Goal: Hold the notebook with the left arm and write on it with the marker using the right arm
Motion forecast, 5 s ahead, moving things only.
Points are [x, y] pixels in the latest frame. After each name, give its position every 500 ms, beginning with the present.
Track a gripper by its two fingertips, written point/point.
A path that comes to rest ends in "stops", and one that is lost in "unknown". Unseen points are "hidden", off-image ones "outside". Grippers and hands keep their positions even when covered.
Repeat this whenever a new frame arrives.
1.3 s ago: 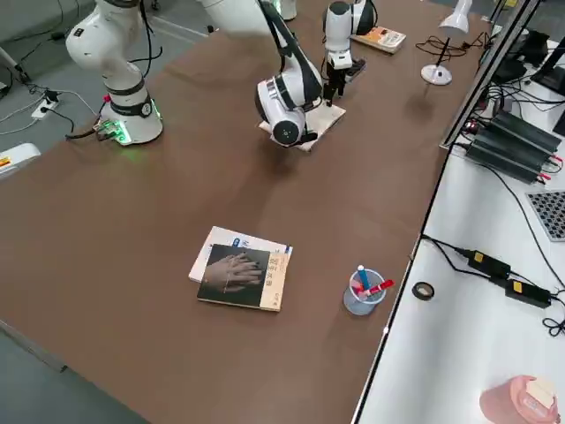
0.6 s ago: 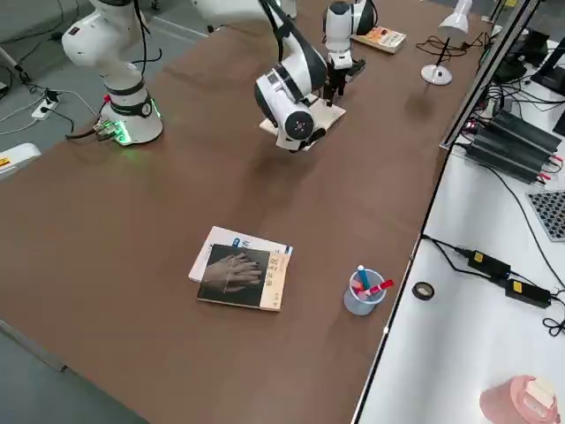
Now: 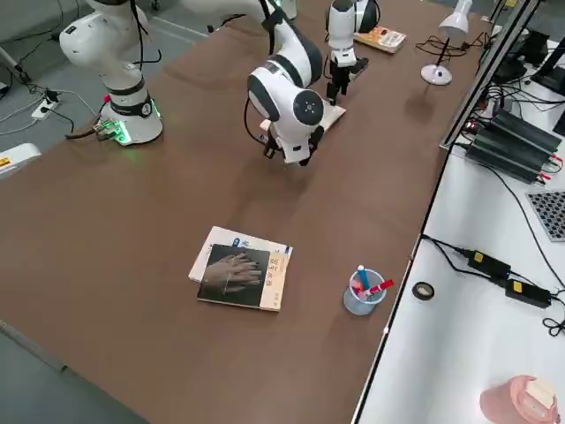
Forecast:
white marker pen: [280, 148] [280, 165] [279, 182] [279, 197] [279, 201] [280, 206] stops
robot's left gripper: [333, 103]/[343, 93] [339, 100]/[348, 90] [350, 86]/[360, 77] [372, 58]/[382, 50] [388, 32]/[397, 26] [400, 9]/[409, 3] outside outside outside outside outside
robot's right gripper: [270, 146]/[273, 141] [268, 177]/[270, 172] [269, 190]/[270, 186] [268, 196]/[269, 191] [270, 198]/[272, 193] [271, 203]/[273, 195] [270, 209]/[275, 188] [272, 208]/[277, 187] [288, 195]/[292, 174] [303, 145]/[313, 124] [303, 87]/[320, 71]

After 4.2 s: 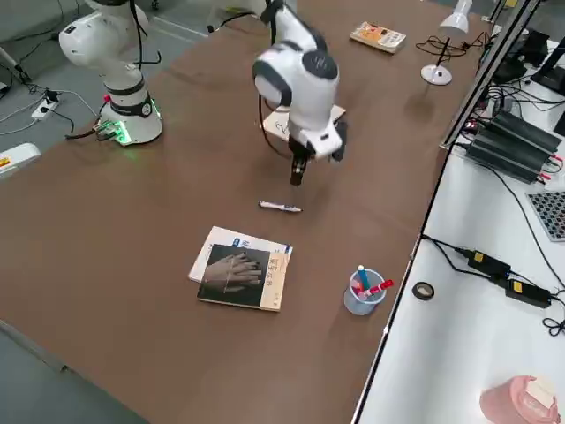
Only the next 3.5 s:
robot's right gripper: [296, 180]/[301, 159] [303, 121]/[316, 101] [302, 70]/[320, 55] [298, 44]/[318, 30] [291, 48]/[314, 35] stops

